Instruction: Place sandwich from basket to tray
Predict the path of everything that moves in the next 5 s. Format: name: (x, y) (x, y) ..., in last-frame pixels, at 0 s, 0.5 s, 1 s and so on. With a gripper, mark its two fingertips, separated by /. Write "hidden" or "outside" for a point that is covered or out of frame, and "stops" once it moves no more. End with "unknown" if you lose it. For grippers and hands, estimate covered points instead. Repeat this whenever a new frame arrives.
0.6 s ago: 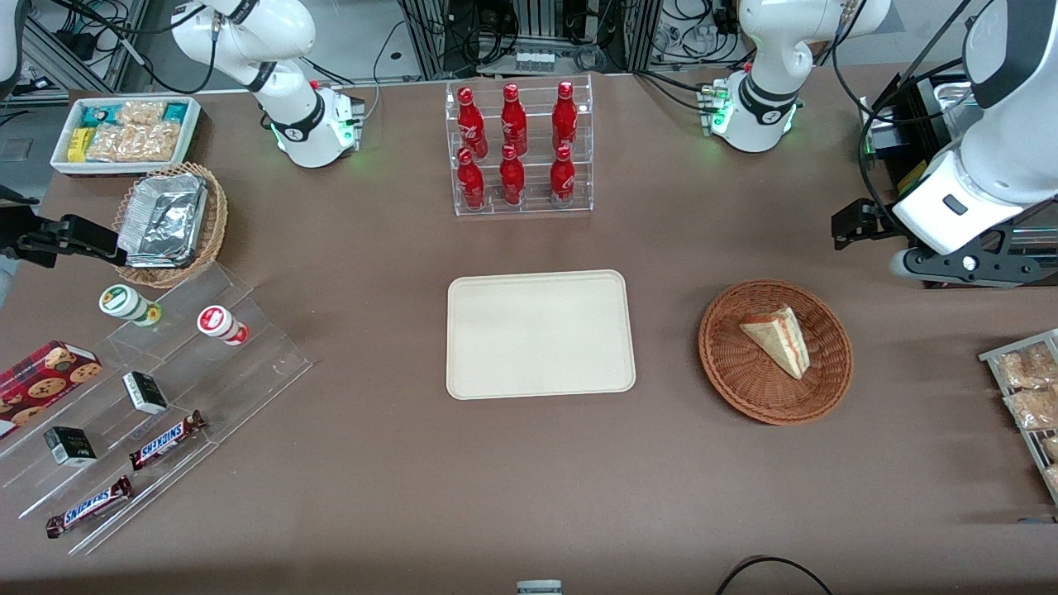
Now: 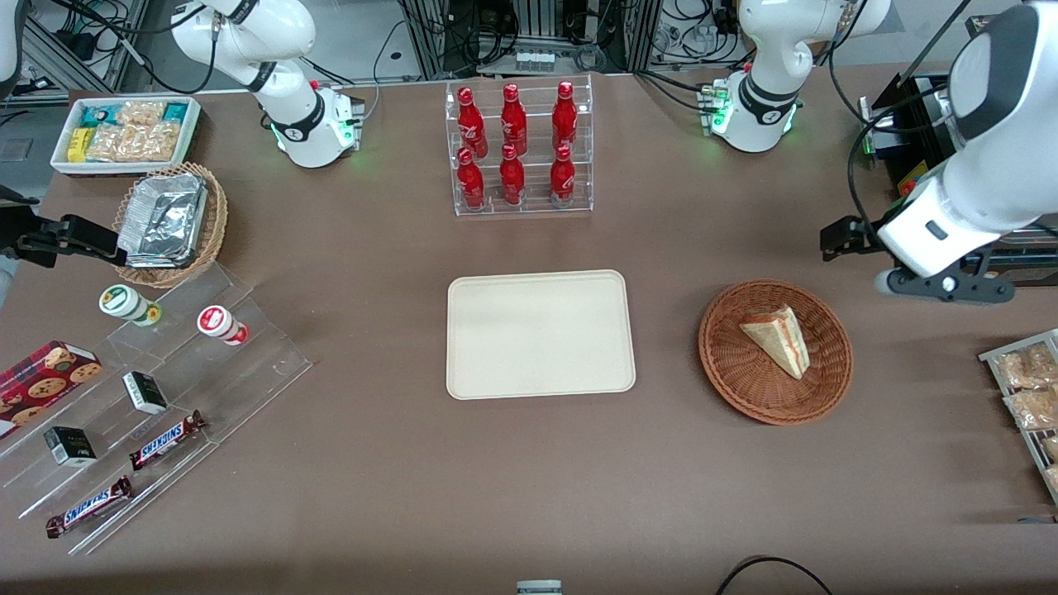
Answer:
triangular sandwich: (779, 339) (779, 339) (779, 339) (779, 339) (779, 339) (779, 339) (779, 339) (780, 340) (785, 346) (759, 356) (672, 360)
gripper: (830, 254)/(896, 259) (799, 285)/(858, 290) (774, 305)/(826, 306) (773, 315)/(817, 300) (776, 328)/(802, 296) (770, 328)/(796, 296) (773, 333)/(800, 302) (772, 338)/(797, 309) (793, 337)/(803, 326) (764, 347)/(771, 342) (668, 343)/(676, 341)

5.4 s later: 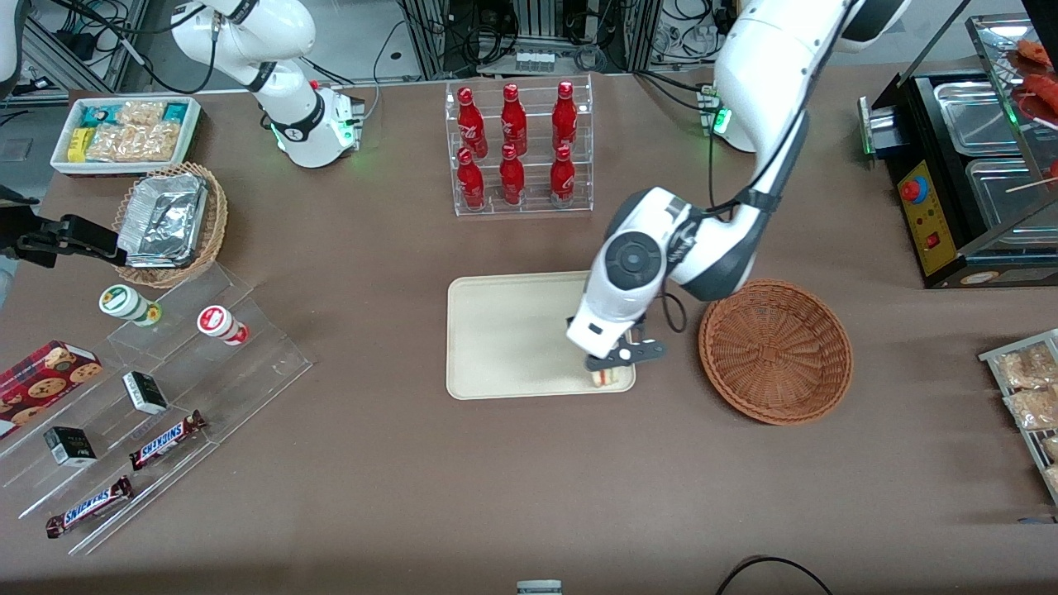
triangular sandwich: (598, 355) (570, 346) (554, 344) stops
gripper: (599, 331)/(607, 330) (567, 323)/(574, 322) (555, 327)/(562, 325) (536, 329)/(564, 320) (529, 333)/(575, 319) (564, 333)/(613, 324) (672, 355)/(728, 356) (766, 350)/(825, 352) (785, 326)/(847, 327) (829, 287)/(893, 284) (870, 229)/(939, 229)

